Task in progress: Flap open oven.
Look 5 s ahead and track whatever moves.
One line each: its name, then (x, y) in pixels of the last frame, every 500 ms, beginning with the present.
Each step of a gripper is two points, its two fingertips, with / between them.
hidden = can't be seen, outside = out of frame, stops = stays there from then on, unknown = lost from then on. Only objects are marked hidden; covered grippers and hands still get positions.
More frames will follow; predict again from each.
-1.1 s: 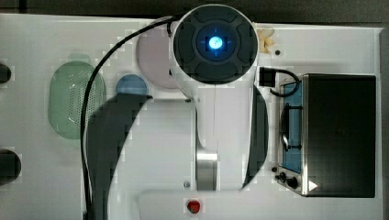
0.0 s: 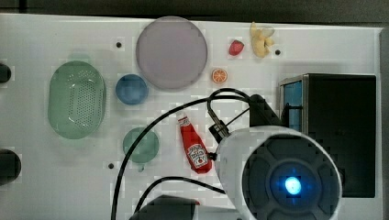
blue oven door with black handle: (291, 126) (291, 126) (291, 126) (291, 126) (291, 126) (291, 126) (287, 126) (276, 125) (264, 125) (258, 125) (258, 125)
gripper: (236, 158)/(227, 146) (254, 151)/(244, 141) (299, 139)/(287, 135) (320, 137)/(309, 135) (303, 134)/(293, 133) (303, 136)/(293, 134) (298, 133)/(288, 132) (272, 129)/(262, 130) (248, 128)/(240, 129) (236, 133)/(229, 134) (233, 129)/(225, 128)

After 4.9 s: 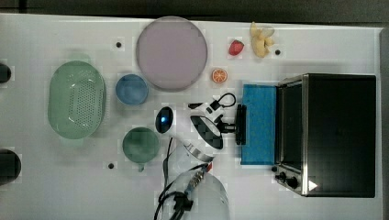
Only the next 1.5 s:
gripper: (235, 131)/(228, 131) (225, 114)/(217, 110) (214, 121)/(207, 113) (221, 136)/(213, 125)

